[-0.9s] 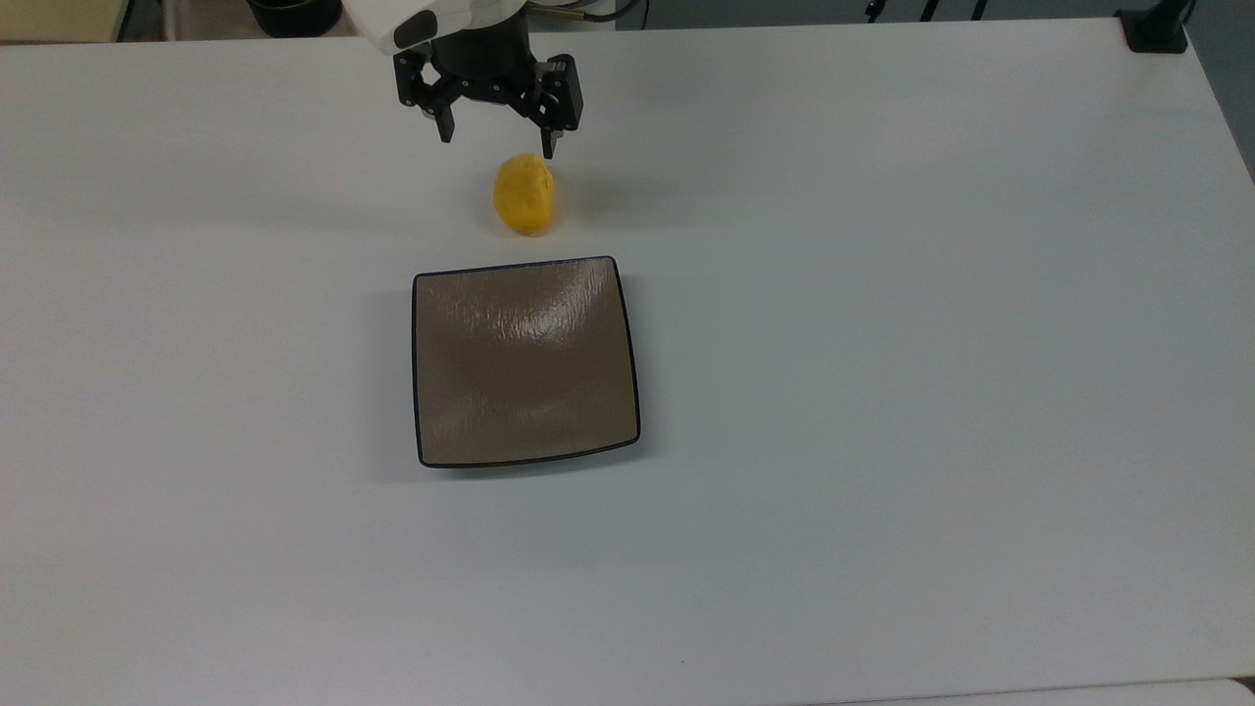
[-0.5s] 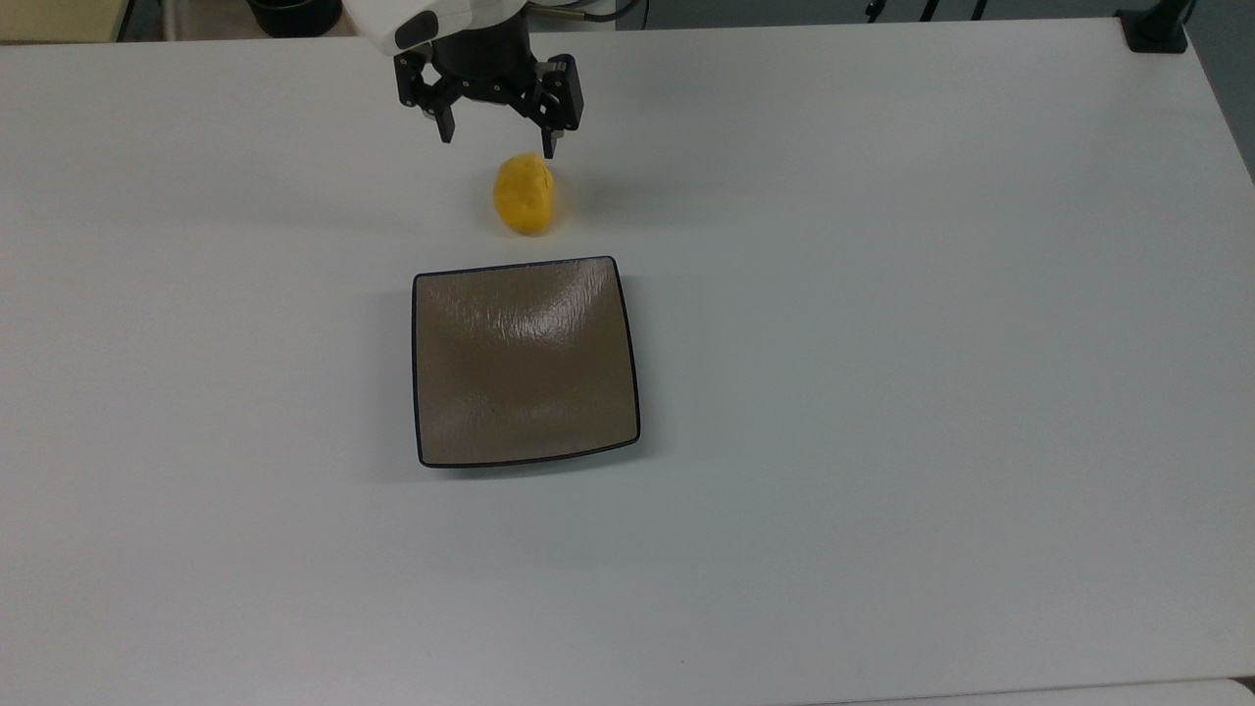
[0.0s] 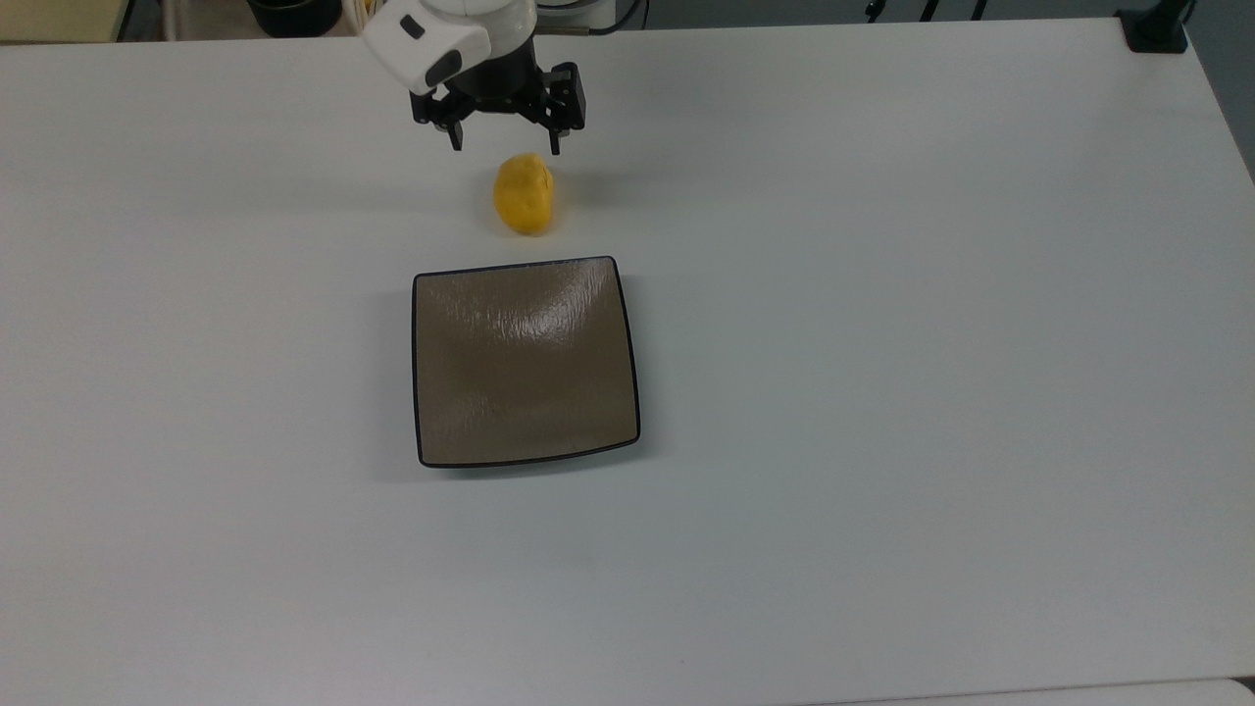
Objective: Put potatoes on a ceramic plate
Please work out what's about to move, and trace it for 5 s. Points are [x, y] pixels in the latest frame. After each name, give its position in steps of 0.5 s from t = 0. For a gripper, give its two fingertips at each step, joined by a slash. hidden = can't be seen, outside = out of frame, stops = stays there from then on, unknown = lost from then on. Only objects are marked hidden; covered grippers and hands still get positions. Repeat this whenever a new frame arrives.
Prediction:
yellow potato: [526, 194] [526, 194] [524, 194] [519, 193] [515, 197] [510, 251] [518, 361] [511, 364] [533, 374] stops
gripper: [465, 145]/[552, 147] [472, 173]/[553, 173] [481, 199]/[557, 193] [494, 203]/[547, 198] [489, 201]/[544, 197] [486, 254]/[547, 256] [466, 277]/[551, 286] [471, 253]/[556, 261] [470, 203]/[557, 209] [459, 153]/[549, 159] [445, 116]/[538, 123]

